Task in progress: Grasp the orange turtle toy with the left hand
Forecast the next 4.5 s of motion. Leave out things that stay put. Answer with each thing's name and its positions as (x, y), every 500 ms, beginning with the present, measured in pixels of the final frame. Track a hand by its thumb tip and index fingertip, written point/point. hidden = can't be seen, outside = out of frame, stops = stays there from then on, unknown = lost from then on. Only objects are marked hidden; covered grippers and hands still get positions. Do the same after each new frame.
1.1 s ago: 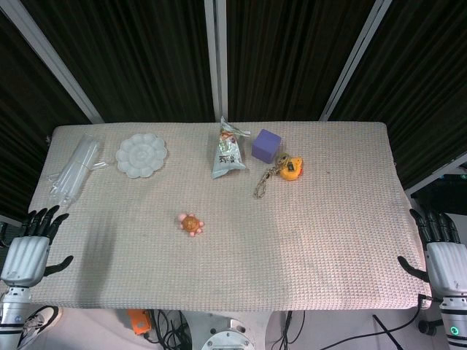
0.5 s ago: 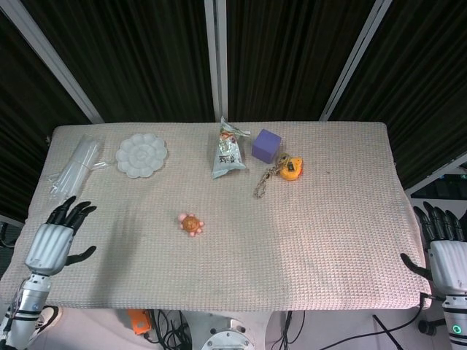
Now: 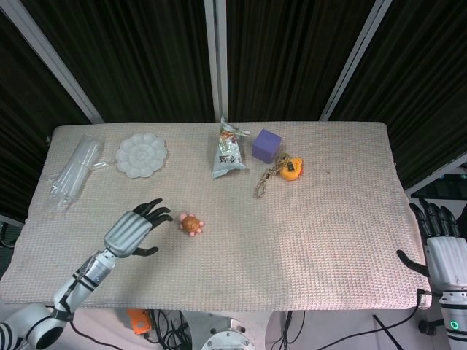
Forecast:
orange turtle toy: (191, 225) (191, 225) (190, 226) (186, 229) (184, 230) stops
left robot hand: (158, 249)/(172, 219) (182, 243)/(197, 220) (185, 236)/(197, 219) (187, 236)/(188, 225) (185, 237)/(188, 224) (183, 238)/(189, 224) (183, 238)/(187, 225) (181, 239)/(195, 217) (182, 236)/(189, 222) (181, 235)/(184, 225)

